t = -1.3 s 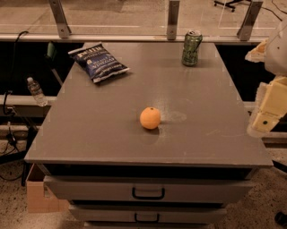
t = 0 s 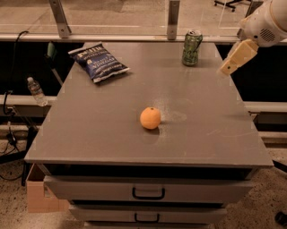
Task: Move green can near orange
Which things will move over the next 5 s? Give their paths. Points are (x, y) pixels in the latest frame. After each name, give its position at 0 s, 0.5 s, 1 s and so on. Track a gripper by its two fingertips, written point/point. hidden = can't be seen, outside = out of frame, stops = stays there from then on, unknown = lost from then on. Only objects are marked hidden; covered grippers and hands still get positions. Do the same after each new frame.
green can: (191, 48) (191, 48) (191, 48) (191, 48) (191, 48) (191, 48) (191, 48) (193, 46) (199, 39) (195, 44) (191, 44)
robot gripper: (221, 74)/(240, 23) (214, 72)/(237, 28) (208, 69)/(234, 32) (201, 66)/(228, 36) (191, 62)/(218, 37) (182, 59)/(200, 39) (175, 55)/(190, 38) (180, 50)/(188, 40) (188, 42)/(193, 35) (186, 46)/(190, 39) (183, 47)/(187, 40)

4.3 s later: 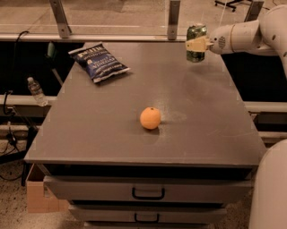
green can: (196, 43) (193, 44) (191, 47) (189, 53) (177, 69) (166, 83) (165, 87) (164, 91) (165, 97) (167, 102) (167, 102)
robot gripper: (187, 46)/(191, 39) (184, 46)/(188, 40) (182, 49)/(187, 42) (179, 55)/(185, 47) (167, 71)/(172, 62) (156, 86)/(161, 76) (154, 91)/(159, 81) (153, 97)/(159, 83) (158, 104)/(165, 81) (170, 104)/(179, 75) (192, 91)/(207, 62)

